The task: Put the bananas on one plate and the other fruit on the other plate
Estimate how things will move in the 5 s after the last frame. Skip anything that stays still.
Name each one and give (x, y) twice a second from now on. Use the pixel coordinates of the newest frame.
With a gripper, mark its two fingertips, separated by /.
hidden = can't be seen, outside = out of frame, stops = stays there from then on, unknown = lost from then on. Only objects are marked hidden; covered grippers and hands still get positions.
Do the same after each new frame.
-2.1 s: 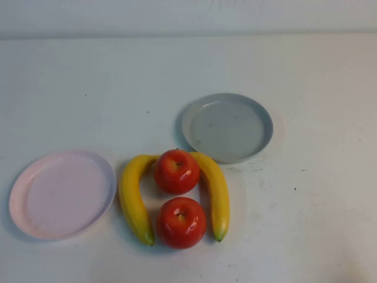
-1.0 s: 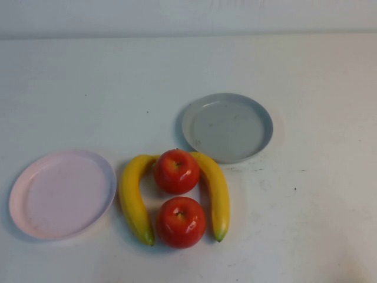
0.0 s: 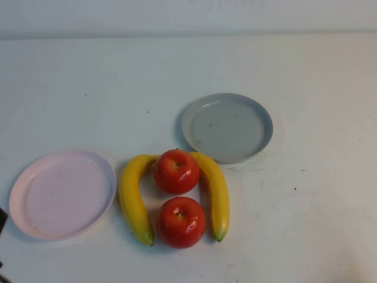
red apple: (181, 222) (181, 222) (181, 222) (181, 222) (181, 222) (181, 222) (180, 203) (102, 174) (62, 179) (66, 175) (67, 159)
robot's left gripper: outside (62, 204)/(62, 204) (133, 182)/(133, 182) (177, 209)/(188, 220) (170, 199)/(197, 231) (171, 201)/(198, 232) (164, 201)/(190, 227) (75, 142)/(109, 159) (45, 160)/(80, 171) (48, 159)/(87, 171) (46, 144)/(87, 154)

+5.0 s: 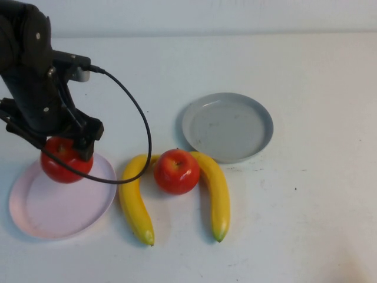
red apple: (67, 159) (65, 183) (67, 186) (70, 181) (70, 183) stops
red apple: (177, 172) (177, 172) (177, 172) (177, 172) (177, 172) (177, 172) (176, 168) (174, 157) (173, 147) (101, 160) (42, 177)
robot's left gripper: (46, 144)/(87, 154) (45, 169)/(85, 180) (44, 174)/(84, 183) (59, 153)/(99, 159) (151, 144)/(178, 170) (165, 142)/(188, 173) (169, 150)/(190, 180) (170, 154)/(190, 182) (164, 129)/(186, 154) (112, 117)/(141, 139) (9, 160)/(49, 177)

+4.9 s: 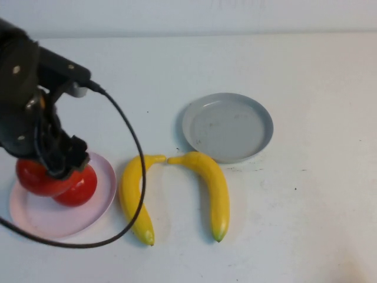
red apple: (44, 171) (35, 199) (35, 214) (38, 216) stops
robot's left gripper: (30, 149)/(67, 168) outside/(30, 219) (20, 203)/(56, 216) (5, 180)/(50, 192) (24, 159)/(29, 160) outside (13, 165)/(13, 165) outside outside stops

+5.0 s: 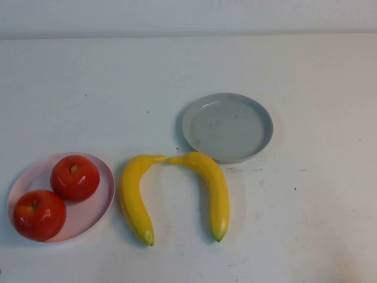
yellow banana: (211, 189) (211, 189) (211, 189) (211, 189) (211, 189) (211, 189) (210, 191) (221, 144) (247, 117) (244, 112) (247, 121)
robot's right gripper: outside outside outside outside (282, 192)/(282, 192) (209, 188)/(232, 178) (206, 197)/(224, 189) (214, 162)/(230, 156) (248, 123)/(263, 121) (244, 120)/(259, 118) (243, 114)/(267, 111)

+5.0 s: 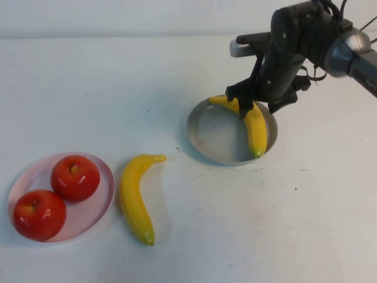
yellow banana: (136, 196) (136, 196) (136, 196) (142, 187) (169, 159) (219, 125) (219, 121) (214, 123) stops
robot's right gripper: (243, 114)/(267, 111) (146, 161)/(173, 151) (123, 212)/(149, 198) (132, 217)/(149, 208) (160, 162)/(176, 153) (223, 130)/(238, 124) (212, 139)/(226, 132) (211, 140)/(229, 130) (204, 90)/(205, 89) (282, 136)/(282, 136) (331, 180)/(331, 180)

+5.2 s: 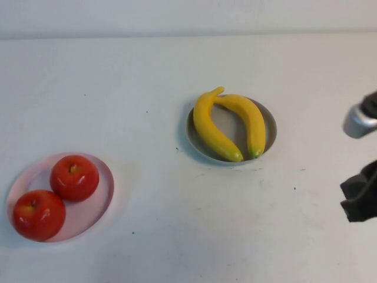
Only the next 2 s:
robot's right gripper: (350, 187)/(350, 187) outside outside outside outside

